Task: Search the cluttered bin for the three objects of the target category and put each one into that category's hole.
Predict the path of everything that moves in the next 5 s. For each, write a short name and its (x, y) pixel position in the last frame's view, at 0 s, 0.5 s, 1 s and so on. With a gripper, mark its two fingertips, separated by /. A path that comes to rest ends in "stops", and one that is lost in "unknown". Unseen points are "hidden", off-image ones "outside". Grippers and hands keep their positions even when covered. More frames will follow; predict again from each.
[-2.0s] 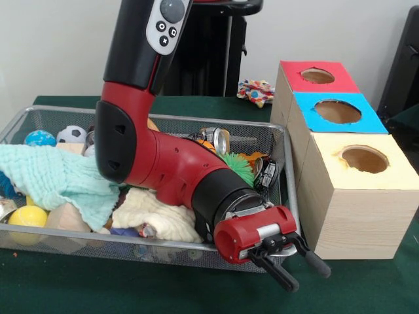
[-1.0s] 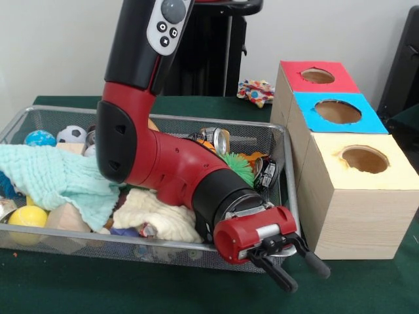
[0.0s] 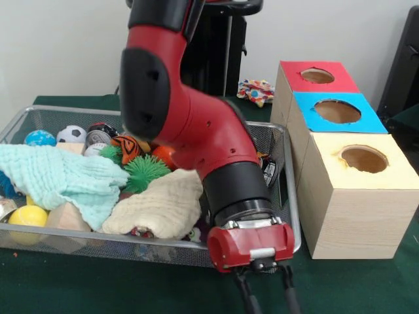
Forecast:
gripper: outside (263, 302)/(233, 306) (197, 296)/(166, 296) (169, 264)/(139, 263) (271, 227)/(240, 233) (305, 203)/(273, 211) (294, 210)/(263, 217) (306, 217)/(277, 225) (308, 221)/(280, 229) (298, 225)/(271, 232) (268, 232)/(241, 238)

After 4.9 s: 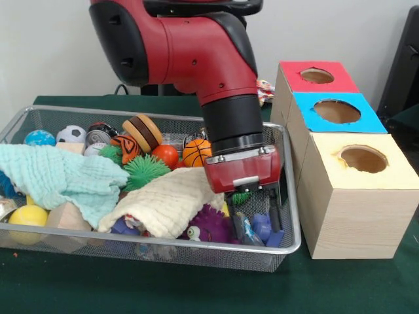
blue toy building block: (268, 230) (268, 229) (268, 226) (269, 221) (269, 218) (260, 213) (254, 211) stops
gripper: (277, 231)/(249, 237) (263, 234)/(235, 240) (258, 238)/(232, 243) (259, 239)/(233, 244) (258, 244)/(232, 249) (257, 251)/(230, 256) (258, 254)/(231, 258) (257, 254)/(231, 259) (256, 255)/(230, 260) (258, 252)/(232, 258) (255, 251)/(229, 256)

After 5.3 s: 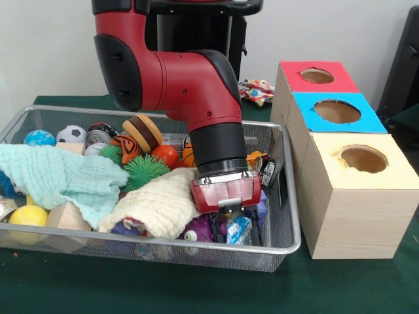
clear plastic bottle with blue label: (245, 243) (244, 242) (244, 242) (247, 241) (251, 239) (253, 237) (245, 235) (236, 225) (274, 204) (274, 184) (256, 168)
purple spiky rubber creature: (204, 235) (203, 235) (204, 235) (208, 234) (210, 233) (212, 231) (208, 230) (207, 225) (248, 224) (247, 215) (227, 203)
blue toy building block: (254, 207) (254, 207) (254, 207) (256, 206) (261, 205) (265, 204) (261, 206) stops
gripper: (253, 251)/(227, 256) (251, 251)/(225, 255) (252, 251)/(226, 257) (250, 251)/(234, 255) (253, 250)/(237, 254) (258, 246)/(244, 249) (247, 244)/(237, 245) (229, 236)/(219, 237) (275, 209)/(264, 210) (278, 186)/(267, 187) (258, 170)/(246, 170)

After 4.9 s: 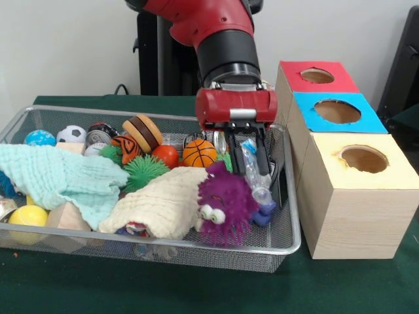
clear plastic bottle with blue label: (256, 171) (255, 148) (241, 141) (206, 172) (211, 180) (250, 186) (269, 192) (254, 196) (247, 197) stops
purple spiky rubber creature: (227, 205) (227, 187) (211, 176) (186, 205) (190, 211) (219, 214) (240, 218) (229, 220) (223, 220) stops
blue toy building block: (260, 206) (260, 206) (260, 206) (260, 206) (260, 206) (261, 206) (263, 208) (264, 213) (264, 217) stops
gripper: (258, 170)/(246, 170) (260, 142)/(248, 142) (246, 136)/(234, 136) (202, 178)/(191, 179) (211, 189)/(201, 189) (255, 191)/(246, 192) (270, 197)/(260, 199) (250, 200)/(240, 202) (246, 202)/(236, 204) (242, 204)/(232, 206) (246, 206)/(236, 208)

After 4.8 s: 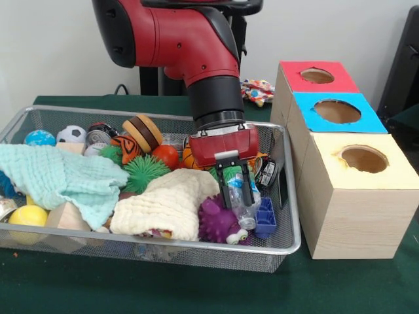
clear plastic bottle with blue label: (245, 200) (245, 200) (245, 199) (248, 199) (251, 201) (263, 199) (263, 201) (235, 220) (250, 228) (268, 224) (270, 222)
purple spiky rubber creature: (222, 222) (222, 222) (222, 222) (223, 221) (225, 222) (231, 220) (232, 220) (218, 228) (223, 230) (234, 231) (236, 230)
gripper: (243, 205)/(233, 207) (245, 206)/(235, 208) (241, 205)/(231, 207) (247, 205)/(237, 207) (248, 208)/(238, 209) (268, 205)/(259, 207) (275, 202)/(266, 204) (237, 237)/(227, 238) (261, 242)/(251, 244) (273, 242)/(273, 242) (276, 239)/(275, 239)

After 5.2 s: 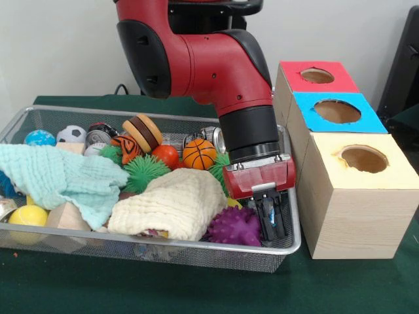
clear plastic bottle with blue label: (270, 221) (262, 219) (254, 220) (255, 212) (276, 206) (276, 201) (269, 176) (271, 137) (273, 116) (293, 105) (309, 93)
purple spiky rubber creature: (236, 230) (231, 230) (226, 230) (226, 229) (241, 231) (245, 231) stops
gripper: (276, 238)/(275, 238) (273, 239)/(272, 239) (260, 240)/(259, 240) (258, 233)/(257, 233) (302, 214)/(302, 214) (294, 215)/(293, 215) (291, 182)/(290, 183) (299, 130)/(298, 130) (300, 108)/(300, 108) (324, 99)/(323, 99) (333, 87)/(333, 87)

